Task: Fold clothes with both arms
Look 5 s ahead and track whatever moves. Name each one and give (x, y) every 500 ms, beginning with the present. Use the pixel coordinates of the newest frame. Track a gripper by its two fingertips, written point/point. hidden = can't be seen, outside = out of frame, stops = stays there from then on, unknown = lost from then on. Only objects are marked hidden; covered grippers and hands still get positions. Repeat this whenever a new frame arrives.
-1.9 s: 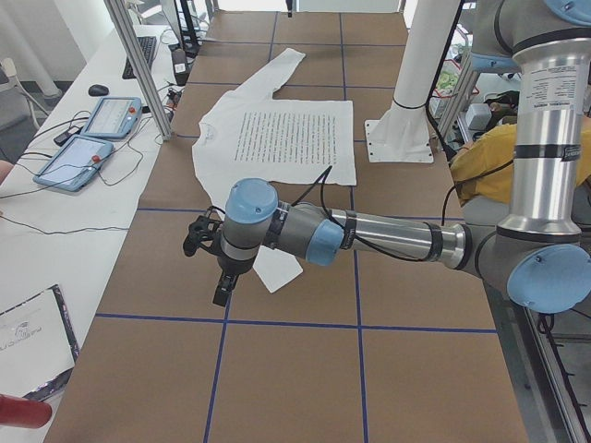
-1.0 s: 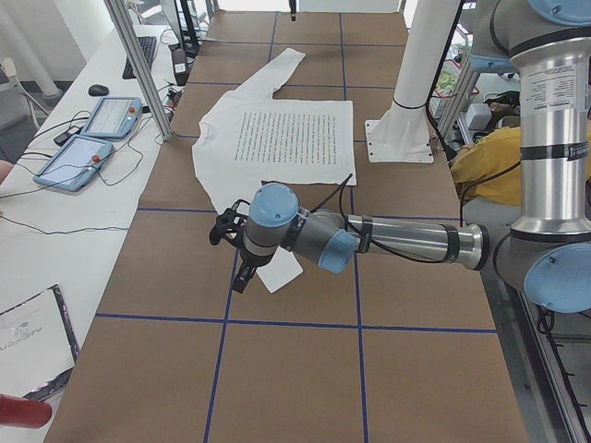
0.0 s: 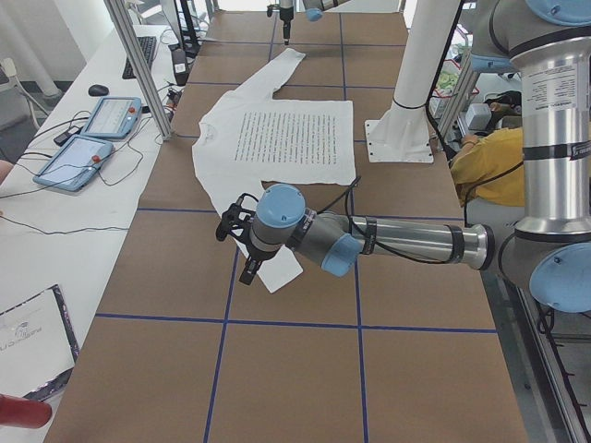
robot's right gripper: (288, 46)/(289, 40) (288, 48)/(291, 42) (286, 51)/(290, 45) (287, 52)/(290, 47) (288, 51)/(288, 51) (283, 51)/(283, 51) (269, 74)/(270, 74) (236, 104)/(237, 104) (250, 138)/(251, 138) (259, 148)/(259, 148) (257, 149)/(257, 149)

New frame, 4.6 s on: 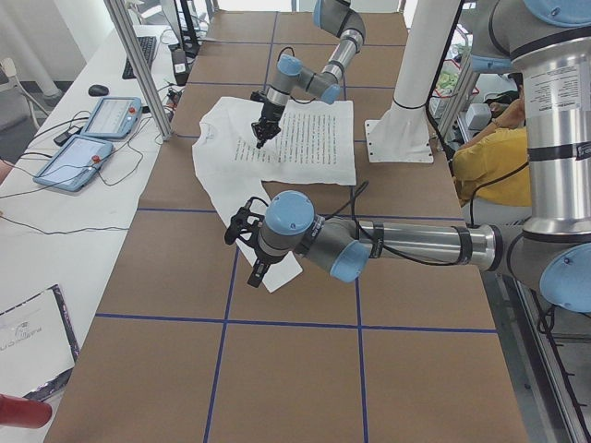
robot's left gripper: (255, 278)/(269, 249) (255, 278)/(270, 249) (256, 279)/(270, 250) (262, 274)/(271, 244) (263, 277)/(269, 252) (263, 290)/(268, 266) (262, 292)/(266, 273) (265, 293)/(269, 277) (268, 295)/(272, 280) (270, 293)/(272, 283) (268, 277)/(268, 277)
robot's right gripper: (259, 149)/(259, 149) (255, 149)/(256, 149) (248, 149)/(252, 150) (234, 144)/(250, 148) (238, 125)/(256, 128) (252, 100)/(268, 100) (257, 86)/(272, 85) stops

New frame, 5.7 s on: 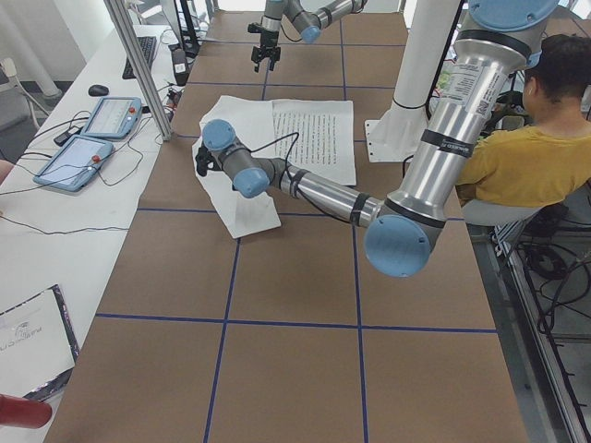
white long-sleeved shirt: (268, 151) (270, 146) (272, 140) stops
robot's left gripper: (243, 178)/(243, 178) (241, 108)/(241, 108) (254, 72)/(254, 72) (264, 70)/(264, 70) (268, 73)/(268, 72) (268, 72)/(268, 69) (270, 73)/(267, 57) (272, 77)/(269, 60) (268, 91)/(266, 74) stops
robot's right gripper: (258, 73)/(271, 71) (260, 68)/(272, 65) (261, 60)/(272, 57) (264, 52)/(273, 48) (264, 53)/(272, 48) (264, 53)/(273, 49) (265, 55)/(274, 51) (281, 77)/(292, 73) (317, 95)/(328, 91) (332, 101)/(344, 96) (340, 105)/(351, 99)

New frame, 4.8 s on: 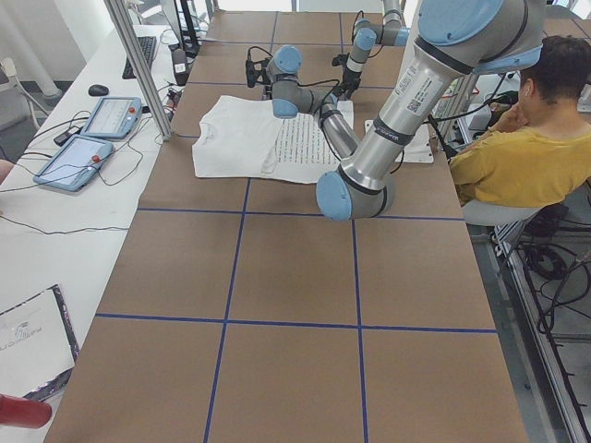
robot's left gripper: (265, 94)/(264, 77) (264, 96)/(263, 78) (264, 97)/(262, 80) (263, 97)/(262, 80) (263, 99)/(262, 82) (264, 99)/(263, 81) (280, 117)/(278, 101) (317, 158)/(313, 143) (341, 182)/(335, 169) (355, 186)/(349, 174) (356, 188)/(351, 177)
robot's right gripper: (336, 103)/(348, 98) (343, 105)/(353, 100) (344, 104)/(353, 100) (347, 105)/(355, 101) (350, 105)/(355, 102) (353, 103)/(353, 103) stops

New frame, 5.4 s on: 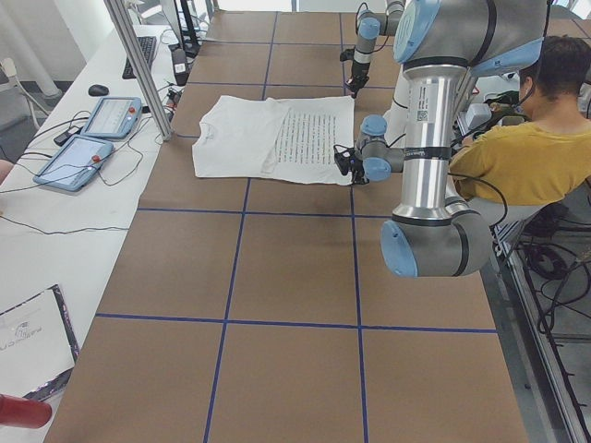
white long-sleeved shirt: (274, 139) (277, 138) (280, 137) (277, 137) (271, 138) (264, 139) (259, 139) (254, 139) (250, 139) stops
robot's left gripper: (354, 184)/(352, 181) (354, 173)/(354, 173) (368, 158)/(367, 158) (367, 148)/(366, 147) (333, 136)/(333, 136) (291, 141)/(291, 140) (260, 152)/(260, 152) (236, 155)/(236, 155) (225, 161)/(225, 160) (221, 165)/(221, 165) (219, 169)/(219, 169)
robot's right gripper: (354, 98)/(354, 98) (354, 97)/(354, 97) (358, 93)/(358, 93) (355, 87)/(355, 87) (331, 84)/(331, 84) (302, 78)/(302, 78) (278, 81)/(278, 81) (256, 83)/(256, 83) (241, 86)/(241, 86) (236, 91)/(236, 91) (236, 92)/(236, 92)

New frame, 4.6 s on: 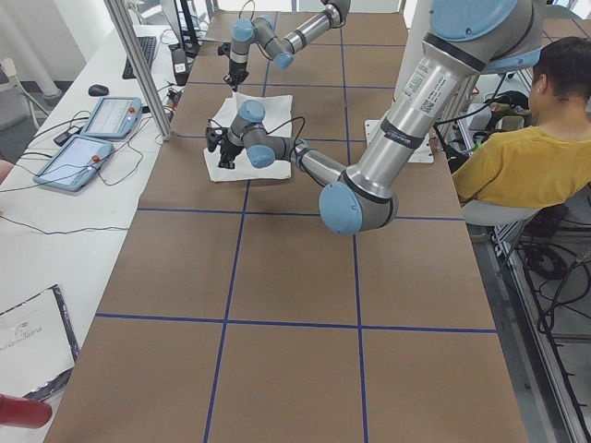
white long-sleeved shirt: (248, 138) (248, 138) (248, 138) (248, 138) (248, 138) (248, 138) (249, 138) (256, 135) (283, 125) (310, 119) (332, 114)
robot's left gripper: (221, 167)/(221, 166) (219, 169)/(219, 169) (218, 173)/(218, 169) (215, 171)/(214, 162) (214, 170)/(213, 161) (214, 171)/(213, 162) (214, 171)/(213, 162) (214, 170)/(213, 160) (220, 156)/(219, 147) (237, 149)/(237, 139) (259, 138)/(259, 127)
robot's right gripper: (236, 91)/(236, 91) (236, 93)/(236, 93) (234, 96)/(236, 95) (236, 91)/(247, 87) (268, 91)/(282, 88) (282, 99)/(295, 95) (286, 101)/(292, 99) (292, 96)/(292, 96) (328, 89)/(329, 89) (368, 92)/(369, 92) (388, 92)/(389, 92)

